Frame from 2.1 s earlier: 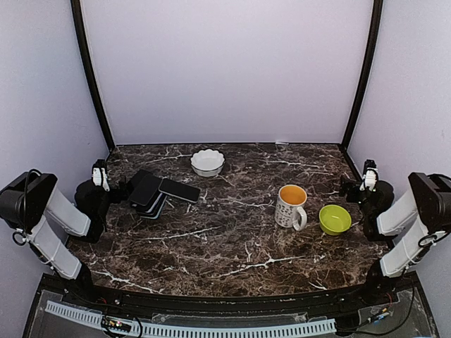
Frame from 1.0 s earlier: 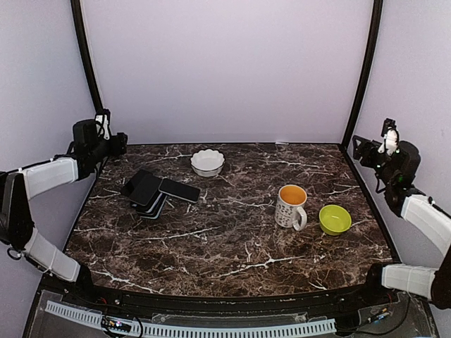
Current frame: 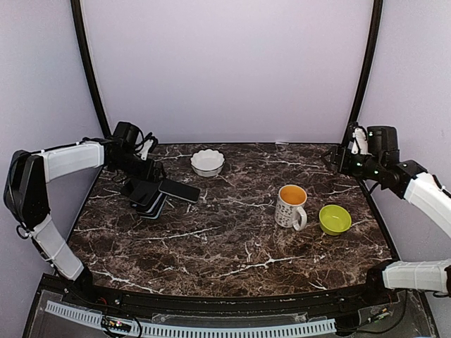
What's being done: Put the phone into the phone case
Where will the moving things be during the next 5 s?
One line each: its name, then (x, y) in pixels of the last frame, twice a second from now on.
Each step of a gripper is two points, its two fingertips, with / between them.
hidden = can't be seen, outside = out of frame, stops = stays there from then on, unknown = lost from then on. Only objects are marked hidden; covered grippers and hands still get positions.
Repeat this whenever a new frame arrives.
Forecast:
white phone: (179, 190) (179, 190) (179, 190) (179, 190) (181, 189) (191, 162) (201, 150) (208, 161) (210, 164) (213, 167) (244, 166)
robot's left gripper: (146, 174)/(165, 177) (170, 193)/(176, 218) (176, 183)/(173, 208) (181, 182)/(179, 197) (183, 186)/(183, 188) (191, 152)/(192, 154) (202, 155)/(202, 157) (209, 162)/(208, 164) (210, 163)/(209, 165) (214, 158)/(212, 168) (164, 152)/(180, 153)
robot's right gripper: (321, 156)/(339, 161) (302, 168)/(321, 168) (300, 168)/(319, 166) (301, 165)/(319, 162) (300, 163)/(318, 161) (296, 150)/(312, 148) (233, 161)/(243, 150) (218, 162)/(219, 157) (215, 168)/(217, 160) (216, 168)/(217, 167) (249, 165)/(251, 164)

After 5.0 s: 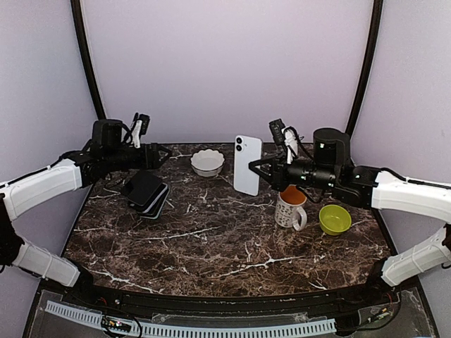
white phone: (247, 165) (251, 179) (252, 180) (252, 181) stops
lavender phone case: (151, 198) (151, 198) (151, 198) (151, 198) (153, 198) (157, 200) (164, 202) (166, 204) stops
black phone: (146, 190) (146, 190) (146, 190) (149, 191) (152, 192) (159, 193) (168, 197) (173, 202) (183, 208) (196, 217) (202, 222)
robot's left gripper: (157, 154)/(172, 154) (125, 195)/(141, 185) (134, 191)/(144, 184) (139, 191)/(152, 186) (144, 193)/(160, 190) (153, 188)/(161, 188) (166, 188)/(168, 188) (171, 191)/(173, 191) (180, 195)/(182, 195) (203, 209)/(204, 209) (204, 212)/(207, 213)
robot's right gripper: (250, 166)/(251, 165) (254, 179)/(255, 178) (255, 181)/(256, 180) (254, 182)/(256, 181) stops

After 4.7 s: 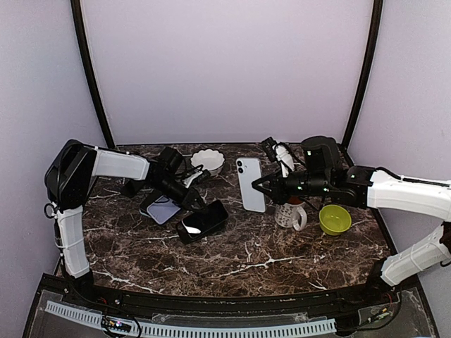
white phone: (251, 184) (251, 184) (251, 184) (252, 184) (254, 182) (273, 172) (290, 171) (293, 179) (281, 169) (269, 151) (266, 156)
lavender phone case: (168, 206) (168, 206) (168, 206) (168, 206) (181, 198) (219, 215) (242, 245) (242, 254) stops
robot's left gripper: (205, 211)/(207, 212) (200, 214)/(206, 217) (180, 178)/(195, 186) (160, 192)/(169, 198) (163, 194)/(163, 194) (220, 212)/(221, 213) (225, 239)/(226, 239) (226, 247)/(236, 247) (220, 205)/(249, 217) (233, 137)/(248, 169) (258, 172)/(258, 174)
robot's right gripper: (253, 185)/(255, 184) (253, 183)/(255, 182) (254, 183)/(255, 183) (254, 184)/(255, 183) (254, 184)/(256, 183) (272, 172)/(274, 172) (293, 164)/(295, 164) (294, 178)/(296, 178) (289, 168)/(291, 168) (277, 147)/(276, 146) (269, 155)/(268, 153)

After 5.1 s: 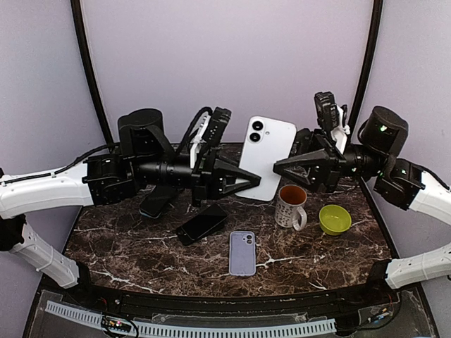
white phone: (266, 158) (275, 161) (292, 145) (294, 143) (291, 139) (289, 135) (285, 135) (281, 138) (276, 139) (271, 128) (244, 116)
robot's left gripper: (258, 177)/(258, 179) (267, 185)/(265, 188) (285, 166)/(284, 168) (286, 160)/(285, 163) (276, 157)/(276, 159) (269, 141)/(274, 163) (257, 145)/(269, 183) (251, 137)/(259, 161) (257, 142)/(260, 152) (258, 144)/(259, 146) (210, 111)/(213, 112)
robot's right gripper: (275, 168)/(267, 151) (289, 181)/(257, 125) (302, 177)/(274, 121) (315, 158)/(299, 105) (299, 125)/(297, 110) (295, 120)/(295, 119) (303, 116)/(304, 118) (297, 131)/(298, 133) (294, 128)/(295, 131) (283, 114)/(290, 130) (256, 97)/(268, 112)

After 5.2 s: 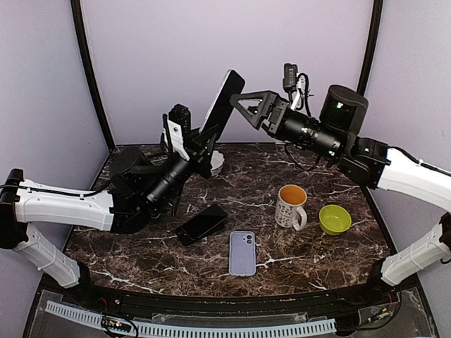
white phone: (221, 108) (221, 110) (222, 112) (228, 122) (235, 162) (240, 220) hidden hidden (244, 252) stops
robot's left gripper: (214, 124)/(217, 125) (213, 125)/(216, 126) (217, 128)/(219, 130) (220, 135)/(226, 138) (213, 176)/(238, 193) (155, 172)/(183, 181) (145, 176)/(173, 186) (146, 176)/(174, 187) (147, 178)/(174, 189) stops
robot's right gripper: (232, 99)/(248, 110) (217, 89)/(234, 102) (217, 95)/(234, 107) (222, 103)/(237, 112) (235, 137)/(259, 141) (224, 204)/(251, 201) (226, 235)/(251, 235) (231, 238)/(257, 238) (230, 241)/(255, 238) (227, 246)/(251, 241) (229, 248)/(253, 245)

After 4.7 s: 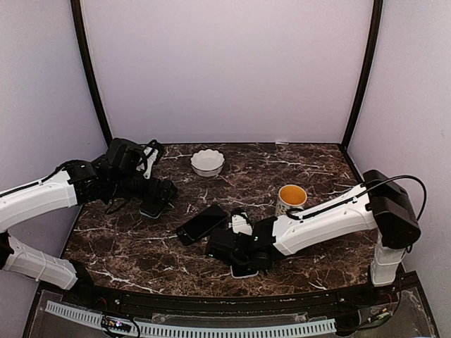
robot's right gripper: (227, 248)/(251, 243) (230, 248)/(253, 246) (231, 248)/(254, 246) (231, 249)/(256, 246) (229, 251)/(260, 246) (226, 252)/(256, 244) (233, 262)/(234, 261) (236, 270)/(236, 270) (239, 274)/(239, 274) (240, 253)/(272, 248) (233, 258)/(265, 254)

